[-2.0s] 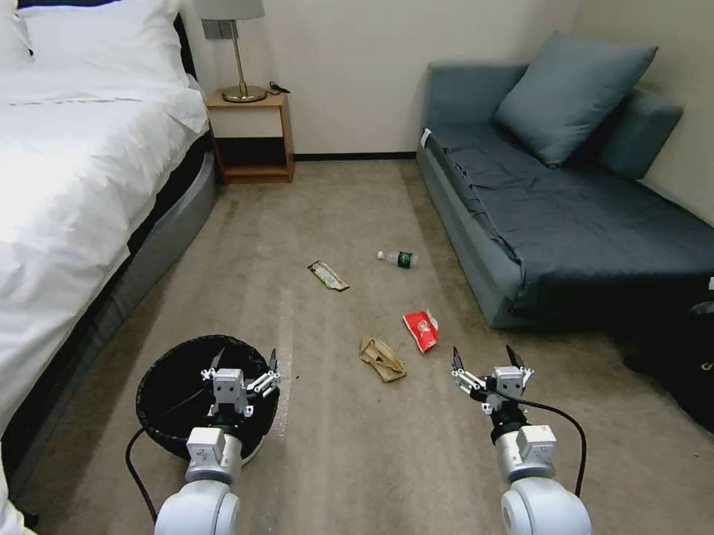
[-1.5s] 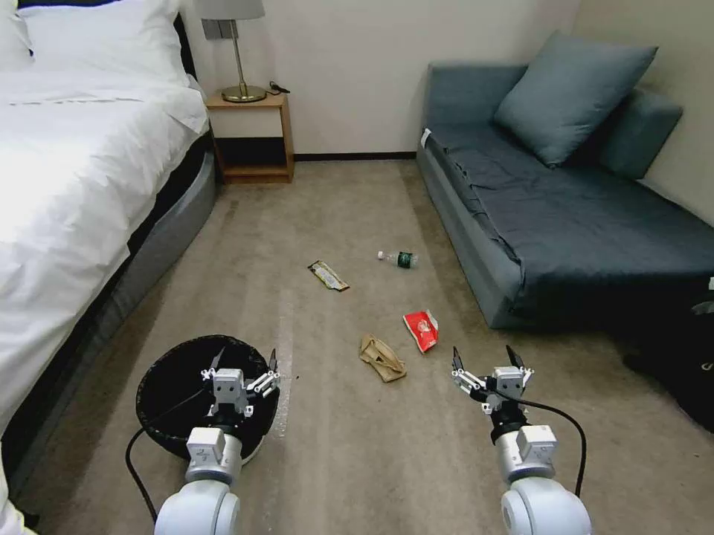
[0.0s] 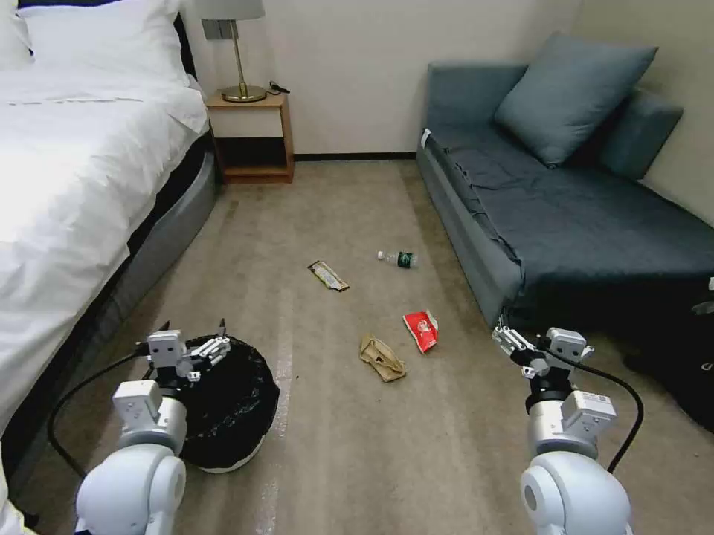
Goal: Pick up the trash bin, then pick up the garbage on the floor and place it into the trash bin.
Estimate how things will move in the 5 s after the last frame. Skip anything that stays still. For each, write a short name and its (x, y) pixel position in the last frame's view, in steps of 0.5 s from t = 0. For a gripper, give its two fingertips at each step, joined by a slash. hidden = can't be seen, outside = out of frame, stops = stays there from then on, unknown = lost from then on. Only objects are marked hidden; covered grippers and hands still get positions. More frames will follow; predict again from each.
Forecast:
black-lined trash bin: (207, 403) (207, 403) (207, 403) (207, 403) (211, 406) (215, 405) (212, 399) (204, 389) (196, 380) stops
red snack packet: (422, 331) (422, 331) (422, 331) (422, 331) (424, 331) (424, 331) (423, 331) (423, 332) (422, 332) (427, 360) (436, 409)
crumpled brown paper bag: (383, 359) (383, 359) (383, 359) (383, 359) (384, 359) (384, 359) (384, 359) (383, 360) (383, 360) (385, 392) (388, 449)
clear plastic bottle with green label: (398, 259) (398, 259) (398, 259) (398, 259) (400, 259) (400, 260) (400, 260) (399, 260) (398, 260) (402, 278) (406, 305)
yellow and silver wrapper: (328, 276) (328, 276) (328, 276) (328, 276) (330, 276) (330, 276) (330, 276) (329, 276) (328, 276) (327, 295) (324, 328)
robot's left gripper: (169, 329)/(225, 325) (116, 367)/(175, 354) (111, 406)/(166, 389) (125, 418)/(173, 400) (147, 417)/(168, 408) (162, 412)/(165, 411) (156, 399)/(158, 398) (137, 371)/(138, 370) (130, 376)/(131, 375) stops
robot's right gripper: (566, 323)/(505, 311) (571, 317)/(510, 305) (570, 315)/(509, 303) (573, 315)/(512, 303) (575, 314)/(514, 302) (578, 313)/(516, 301) (580, 310)/(518, 297) (582, 300)/(521, 286) (564, 297)/(504, 288) (561, 297)/(501, 289) (555, 297)/(496, 291)

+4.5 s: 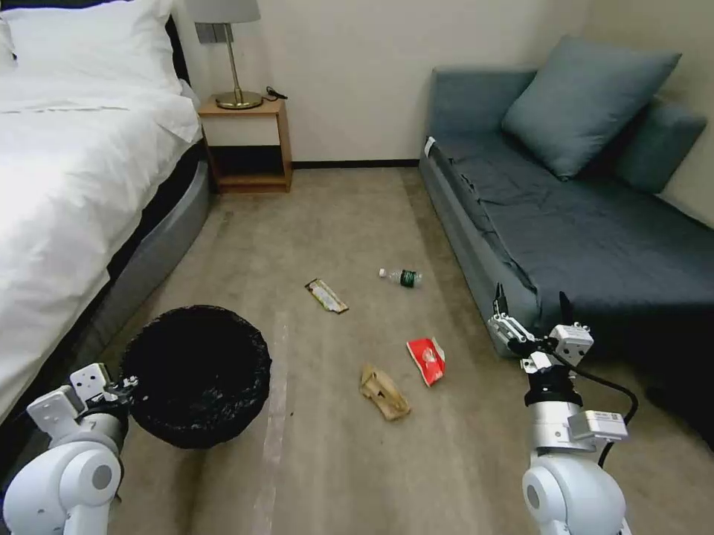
black-lined trash bin: (196, 377) (196, 378) (203, 381) (201, 390) (199, 397) (193, 398) (192, 398) (196, 396) (203, 397) (211, 398) (211, 400)
red snack packet: (427, 360) (436, 409) (437, 414) (437, 414) (437, 414) (440, 412) (450, 404) (441, 393) (347, 383) (232, 373) (221, 397)
crumpled brown paper bag: (385, 392) (388, 449) (389, 454) (389, 454) (389, 454) (389, 454) (389, 454) (389, 454) hidden hidden (389, 454)
clear plastic bottle with green label: (402, 278) (406, 305) stops
yellow and silver wrapper: (327, 295) (324, 328) stops
robot's left gripper: (132, 376)/(134, 375) (134, 379)/(136, 378) (143, 379)/(144, 378) (142, 388)/(144, 387) (138, 395)/(139, 395) (131, 397)/(133, 396) (131, 397)/(132, 396) (133, 395)/(134, 394) (147, 392)/(149, 391) (151, 395)/(153, 394) (152, 396)/(153, 395)
robot's right gripper: (561, 297)/(501, 289) (555, 297)/(496, 291) (491, 327)/(442, 328) (469, 382)/(431, 392) (474, 393)/(440, 407) (466, 401)/(441, 411) (462, 402)/(454, 405) (458, 400)/(457, 400) (378, 325)/(378, 325) (247, 364)/(247, 364) (232, 373)/(221, 381)

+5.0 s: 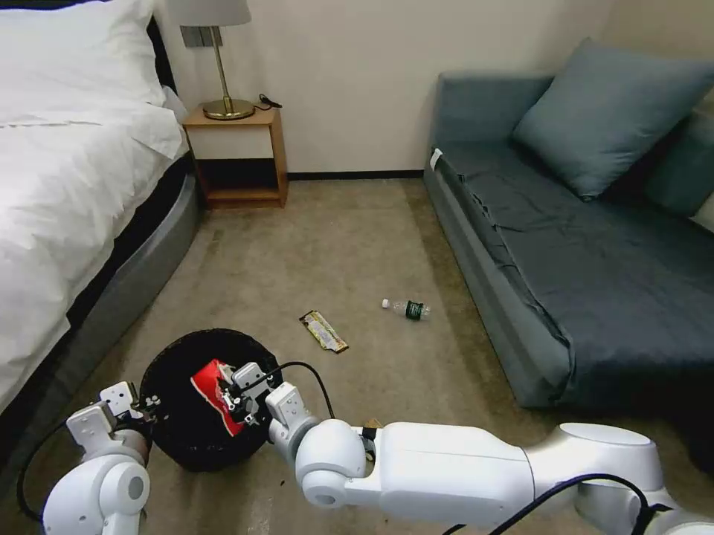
red snack packet: (221, 397) (224, 416) (222, 416) (218, 418) (217, 418) (214, 418) (214, 417) (217, 416) (222, 415) stops
crumpled brown paper bag: (389, 454) (389, 454) (389, 454) (389, 454) (389, 454) (389, 451) (388, 444) (331, 410) (238, 362) (211, 377) (206, 416)
robot's right gripper: (232, 373)/(221, 381) (285, 317)/(250, 338) (383, 377)/(352, 407) (412, 411)/(384, 439) (411, 430)/(384, 458) (411, 443)/(393, 461) (404, 445)/(401, 448) (378, 395)/(378, 395) (270, 343)/(269, 343) (231, 371)/(226, 376) (242, 347)/(213, 371)

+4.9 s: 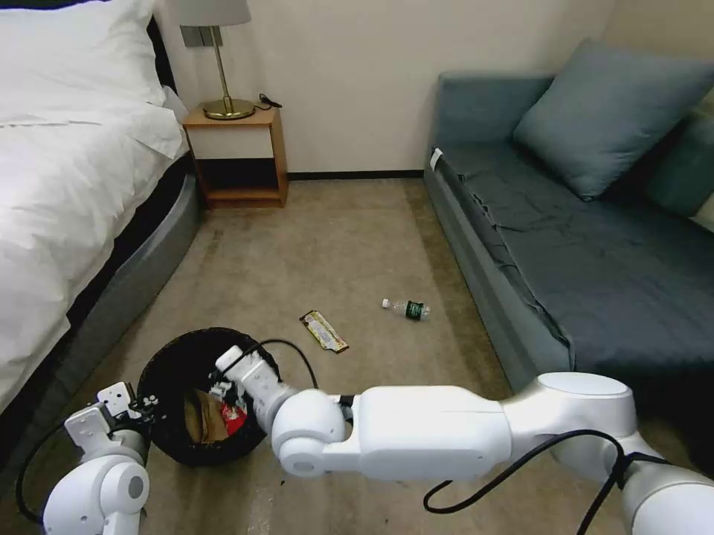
black-lined trash bin: (209, 397) (205, 396) (202, 394) (200, 395) (199, 395) (197, 394) (195, 393) (193, 392) (190, 392) stops
red snack packet: (226, 414) (224, 410) (221, 409) (220, 410) (219, 410) (218, 409) (216, 408) (214, 407) stops
crumpled brown paper bag: (206, 416) (203, 415) (199, 413) (198, 414) (197, 414) (195, 413) (194, 412) (192, 411) (189, 411) stops
clear plastic bottle with green label: (407, 309) (407, 309) (407, 309) (407, 313) (408, 327) (412, 359) (416, 381) (418, 390) (418, 393) (420, 399) (421, 402)
yellow and silver wrapper: (324, 332) (324, 332) (324, 332) (323, 337) (321, 353) (317, 388) (314, 413) (314, 423) (314, 426) (314, 434) (314, 438)
robot's left gripper: (149, 396)/(151, 395) (144, 394)/(145, 394) (143, 394)/(144, 393) (139, 393)/(140, 393) (137, 395)/(139, 394) (136, 396)/(137, 396) (133, 394)/(135, 393) (132, 394)/(133, 393) (127, 393)/(128, 392) stops
robot's right gripper: (237, 363)/(213, 384) (361, 236)/(312, 253) (496, 279)/(436, 285) (492, 313)/(430, 314) (485, 315)/(425, 316) (483, 314)/(423, 316) (481, 312)/(422, 315) (472, 308)/(415, 314) (469, 311)/(413, 317) (468, 312)/(412, 318) (457, 286)/(412, 307)

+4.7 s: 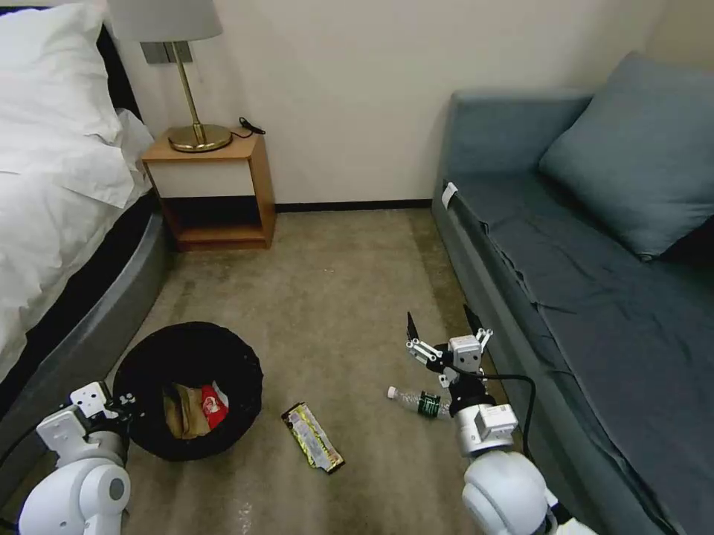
clear plastic bottle with green label: (421, 402) (421, 402) (421, 402) (421, 402) (421, 402) (420, 403) (409, 394) (364, 342) (210, 354) (175, 365) (188, 410)
robot's left gripper: (126, 393)/(127, 392) (125, 397)/(127, 397) (122, 402)/(124, 401) (120, 405)/(122, 404) (122, 405)/(123, 404) (123, 408)/(124, 407) (122, 408)/(124, 407) (127, 406)/(128, 405) (134, 402)/(135, 401) stops
robot's right gripper: (465, 309)/(411, 317) (435, 298)/(402, 325) (422, 357)/(416, 393) (439, 365)/(436, 400) (428, 376)/(426, 413) (430, 385)/(428, 420) (424, 396)/(423, 417) (399, 367)/(397, 375) (202, 354)/(198, 365) (194, 364)/(184, 389) (200, 344)/(178, 394)

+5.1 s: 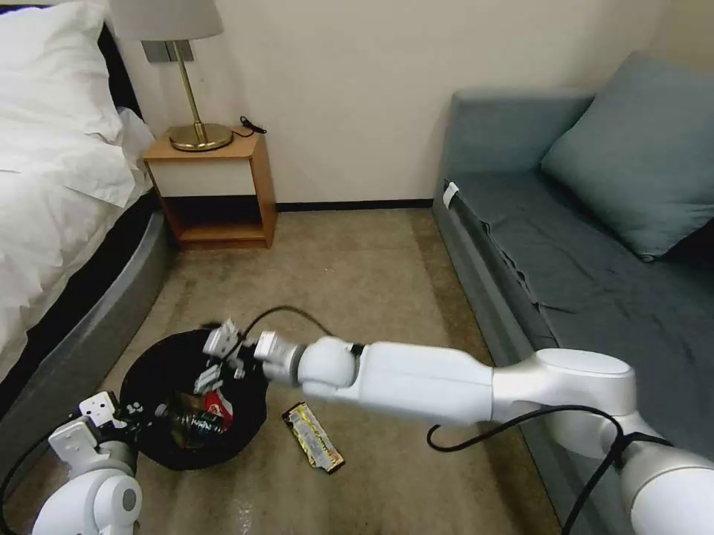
yellow and silver wrapper: (314, 438) (314, 438) (314, 438) (314, 438) (314, 438) (314, 438) (314, 431) (312, 423) (306, 417) (263, 360) (223, 321)
robot's right gripper: (205, 326)/(180, 376) (336, 314)/(308, 345) (325, 380)/(298, 414) (331, 419)/(305, 451) (333, 429)/(308, 461) (337, 437)/(315, 466) (334, 437)/(320, 456) (332, 440)/(326, 447) (327, 432)/(327, 432) (362, 352)/(362, 352) (240, 360)/(239, 360)

